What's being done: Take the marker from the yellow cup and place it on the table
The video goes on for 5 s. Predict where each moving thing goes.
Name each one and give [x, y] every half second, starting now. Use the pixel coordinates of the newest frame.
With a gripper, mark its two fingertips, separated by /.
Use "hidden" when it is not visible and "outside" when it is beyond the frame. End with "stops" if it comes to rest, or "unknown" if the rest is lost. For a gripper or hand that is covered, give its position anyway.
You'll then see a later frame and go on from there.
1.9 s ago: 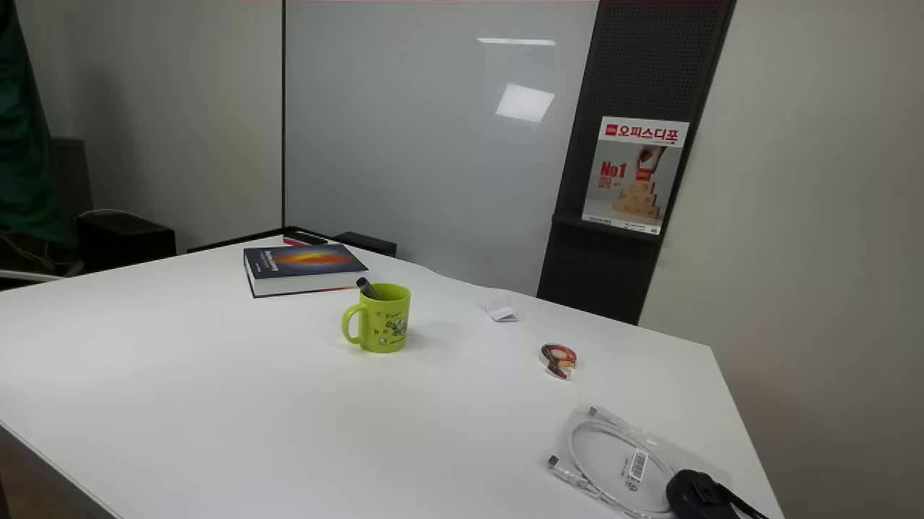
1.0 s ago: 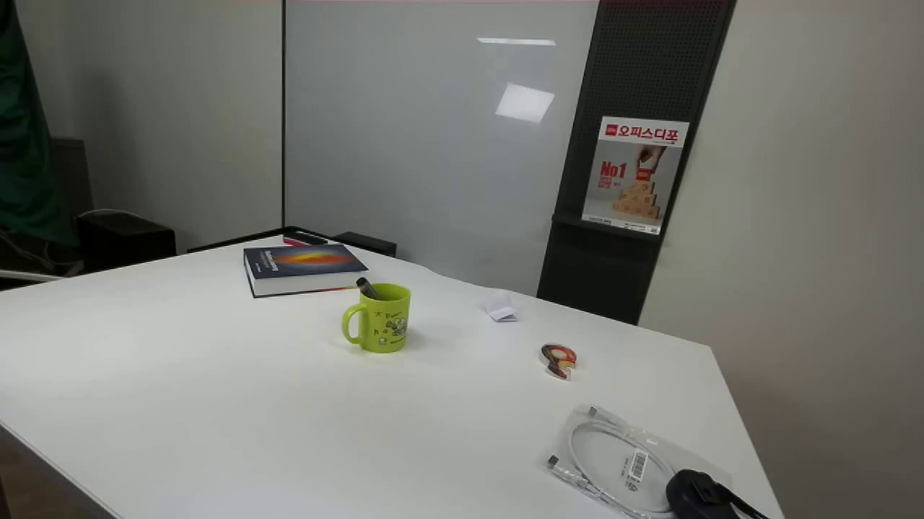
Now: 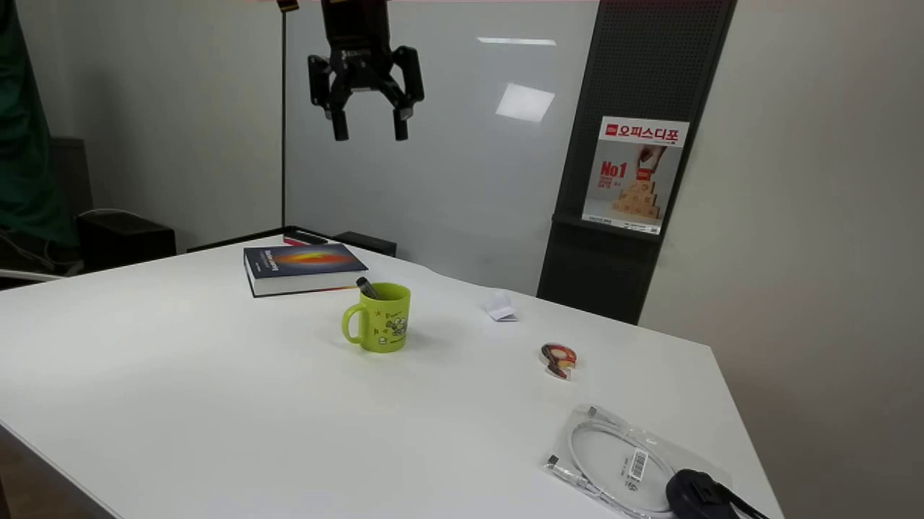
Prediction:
black and grey marker: [378, 308] [378, 308] [378, 308] [378, 308] [378, 308] [378, 308] [378, 308] [378, 308] [377, 304] [374, 293] [370, 281]
gripper: [399, 140]/[344, 141] [397, 150]/[342, 152] [405, 213]/[350, 220] [380, 244]/[329, 247] [383, 260]/[334, 261] [389, 274]/[341, 274] [391, 282]/[343, 282] [394, 282]/[346, 282] [385, 287]/[357, 287] [371, 287]/[361, 286] [366, 266]/[356, 265]

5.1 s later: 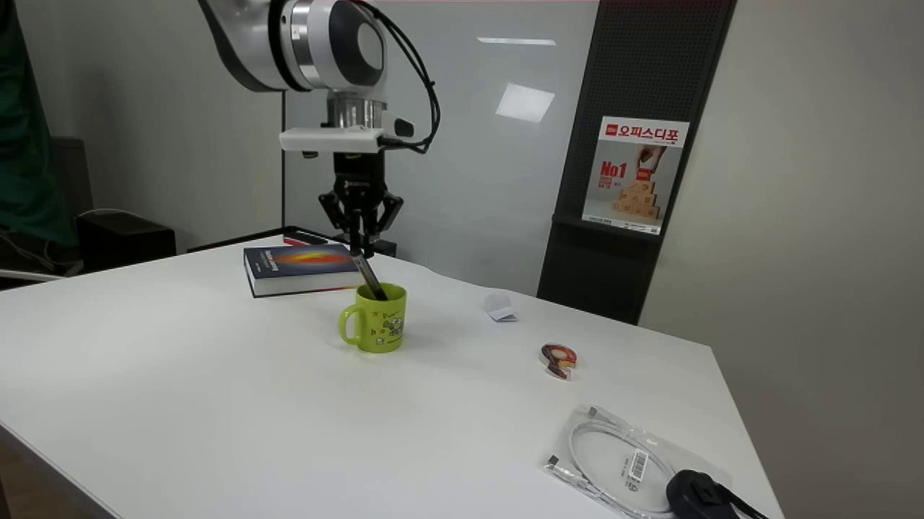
black and grey marker: [370, 278] [399, 281] [429, 283] [454, 286] [424, 296] [399, 286] [419, 290] [430, 313] [433, 320] [437, 316] [438, 310]
gripper: [368, 257]/[357, 256] [386, 199]/[375, 200] [434, 202]/[423, 206] [444, 267]/[433, 269] [419, 278]/[408, 277] [397, 277]/[386, 274] [424, 280]/[412, 276] [434, 306]/[421, 302] [438, 321]/[425, 317] [442, 304]/[429, 301] [441, 302]/[429, 300]

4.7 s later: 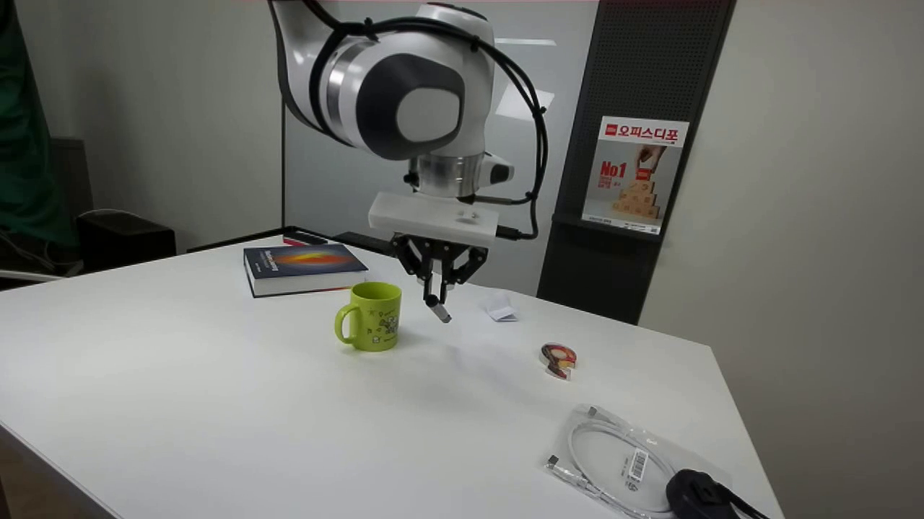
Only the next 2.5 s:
black and grey marker: [439, 310] [437, 309] [436, 297] [430, 328] [424, 357] [422, 371]
gripper: [442, 300]/[430, 298] [442, 300]/[430, 298] [438, 288]/[425, 288] [430, 315]/[418, 314] [428, 356]/[416, 355] [427, 374]/[414, 372]

